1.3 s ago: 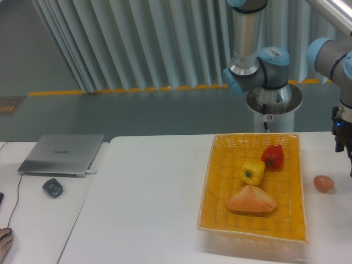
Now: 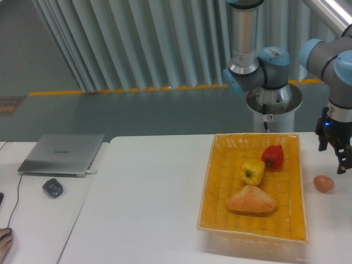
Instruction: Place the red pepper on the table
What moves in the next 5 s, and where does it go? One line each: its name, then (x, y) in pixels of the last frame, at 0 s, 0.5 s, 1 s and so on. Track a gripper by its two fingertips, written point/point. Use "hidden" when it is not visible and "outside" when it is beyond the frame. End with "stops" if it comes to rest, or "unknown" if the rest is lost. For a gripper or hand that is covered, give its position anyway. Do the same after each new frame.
red pepper: (273, 157) (273, 157) (273, 157) (273, 157) (273, 157) (273, 157) (273, 157) (275, 158) (278, 159) (298, 157) (323, 155)
gripper: (341, 173)/(324, 152) (326, 160)/(302, 143) (296, 146)/(269, 135) (290, 146)/(263, 136) (289, 151)/(263, 141) (287, 157)/(262, 148) (288, 160)/(263, 151) (290, 167)/(265, 158) (283, 167)/(273, 163) (277, 158)/(268, 154) (310, 156)/(299, 153)

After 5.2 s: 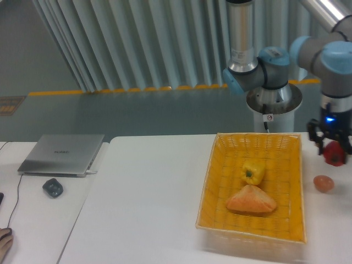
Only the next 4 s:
gripper: (344, 161)/(331, 157) outside outside outside outside outside outside/(351, 156) outside/(351, 155) outside/(349, 161)

